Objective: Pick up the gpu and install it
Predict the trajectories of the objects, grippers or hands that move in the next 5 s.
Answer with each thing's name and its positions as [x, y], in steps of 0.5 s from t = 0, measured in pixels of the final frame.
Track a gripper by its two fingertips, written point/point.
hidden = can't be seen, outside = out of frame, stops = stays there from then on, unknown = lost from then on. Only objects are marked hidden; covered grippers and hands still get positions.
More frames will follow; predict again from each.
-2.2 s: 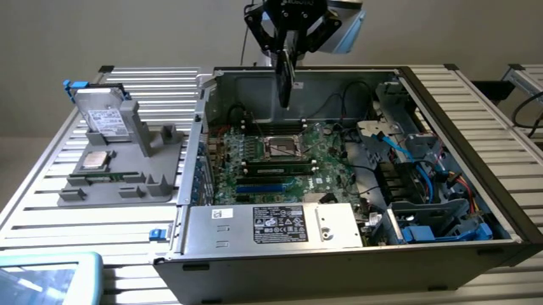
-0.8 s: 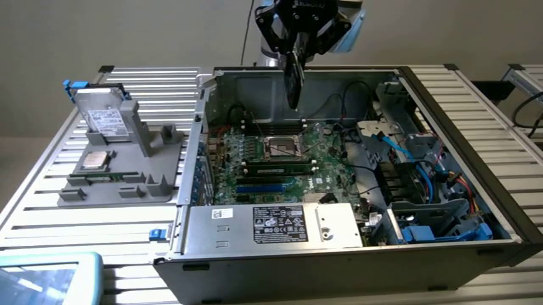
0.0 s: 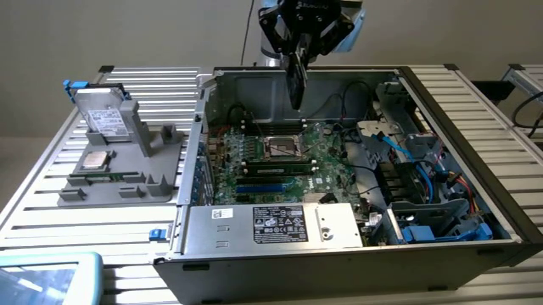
graphics card: [295, 75] [294, 76] [293, 76] [291, 76] [289, 76] [287, 75] [285, 75] [284, 75] stops

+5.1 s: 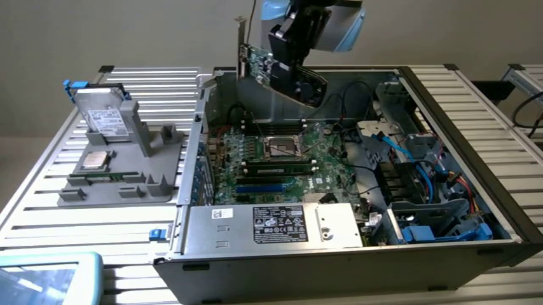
graphics card: [281, 75] [280, 75] [280, 76] [280, 77] [281, 78] [282, 80] [284, 82] stops
gripper: [290, 74]/[285, 78] [290, 74]/[285, 79] [289, 74]/[286, 79] [289, 75]/[286, 80] [290, 76]/[289, 81] [292, 76]/[291, 82] [294, 77]/[294, 83] stops

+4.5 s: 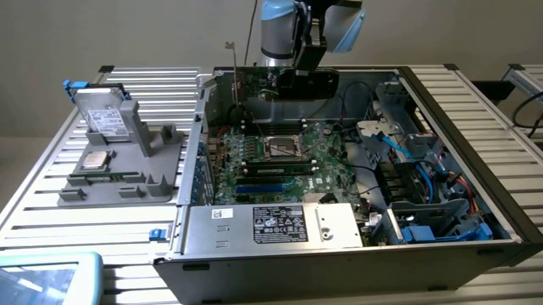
graphics card: [285, 83] [284, 85] [283, 87] [281, 90] [279, 94] [278, 97] [276, 102] [274, 110] [272, 117] [271, 124] [270, 130]
gripper: [295, 77]/[296, 84] [295, 79]/[296, 85] [292, 82]/[294, 88] [291, 85]/[292, 91] [289, 89]/[290, 94] [287, 92]/[288, 98] [286, 96]/[287, 101] [284, 102]/[285, 108] [282, 111]/[283, 117] [280, 120]/[281, 126] [279, 126]/[280, 132]

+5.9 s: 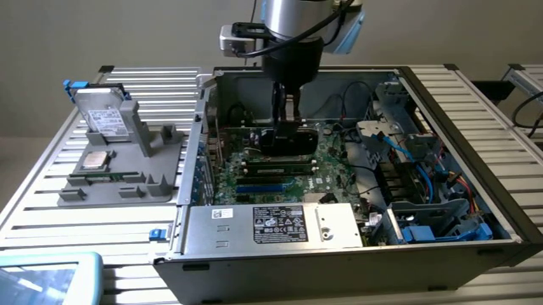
graphics card: [268, 141] [268, 146] [267, 152] [266, 158] [265, 162] [263, 165] [261, 169] [259, 170] stops
gripper: [277, 135]/[278, 142] [277, 141]/[278, 148] [277, 146]/[278, 153] [277, 152]/[277, 159] [275, 156]/[276, 163] [273, 159]/[274, 166] [272, 163]/[273, 170] [270, 164]/[271, 172] [268, 166]/[268, 173] stops

